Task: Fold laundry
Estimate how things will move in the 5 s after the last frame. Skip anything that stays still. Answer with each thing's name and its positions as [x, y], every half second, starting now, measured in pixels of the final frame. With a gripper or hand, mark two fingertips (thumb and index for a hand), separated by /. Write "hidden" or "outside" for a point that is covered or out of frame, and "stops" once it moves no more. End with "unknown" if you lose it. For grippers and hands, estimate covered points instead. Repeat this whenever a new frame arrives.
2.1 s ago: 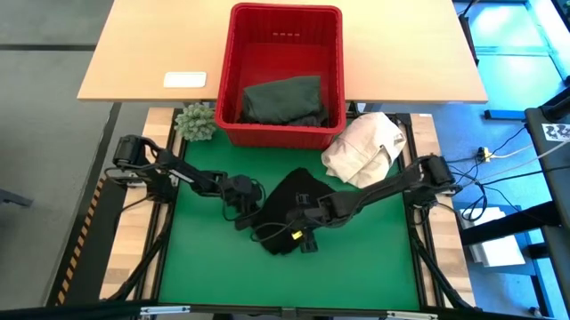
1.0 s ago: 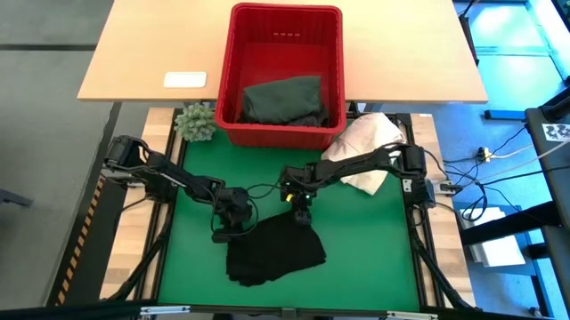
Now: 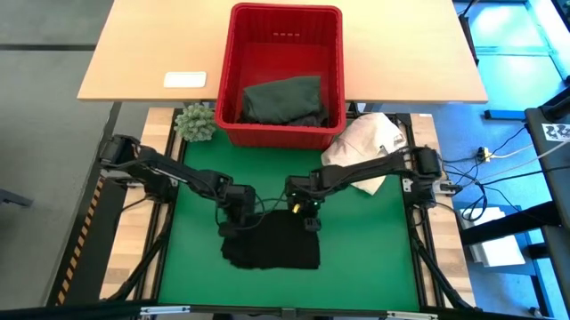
black folded garment: [272, 240] [274, 189] [276, 137] [278, 105] [279, 102] [281, 99] stops
left gripper: [232, 230]/[235, 230] [237, 181]/[239, 181] [241, 132]/[242, 131] [245, 100]/[245, 98] [247, 93]/[247, 90] [249, 85]/[249, 83] [245, 81]/[247, 77] [240, 76]/[244, 72] [228, 86]/[230, 83] [216, 95]/[216, 93] [210, 113]/[209, 111]
right gripper: [308, 220]/[310, 217] [310, 174]/[311, 171] [312, 128]/[313, 125] [313, 98]/[313, 95] [312, 91]/[312, 88] [311, 84]/[312, 81] [316, 81]/[315, 76] [322, 78]/[318, 72] [335, 90]/[333, 86] [349, 102]/[349, 100] [368, 116]/[369, 115]
hand on the right: outside outside outside outside outside [346, 297]/[349, 279] [354, 297]/[362, 281] [363, 297]/[376, 283] outside outside outside

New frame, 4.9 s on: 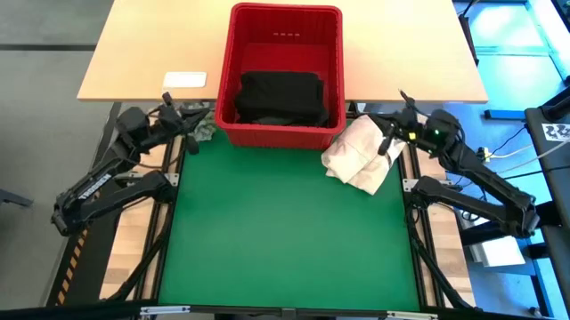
left gripper: [210, 110]/[209, 108] [211, 124]/[210, 122] [211, 138]/[210, 136] [216, 146]/[215, 145] stops
right gripper: [368, 115]/[369, 113] [367, 123]/[368, 121] [367, 131]/[368, 129] [365, 137]/[366, 136] [363, 141]/[364, 139] [362, 141]/[363, 140] [362, 147]/[363, 145] stops

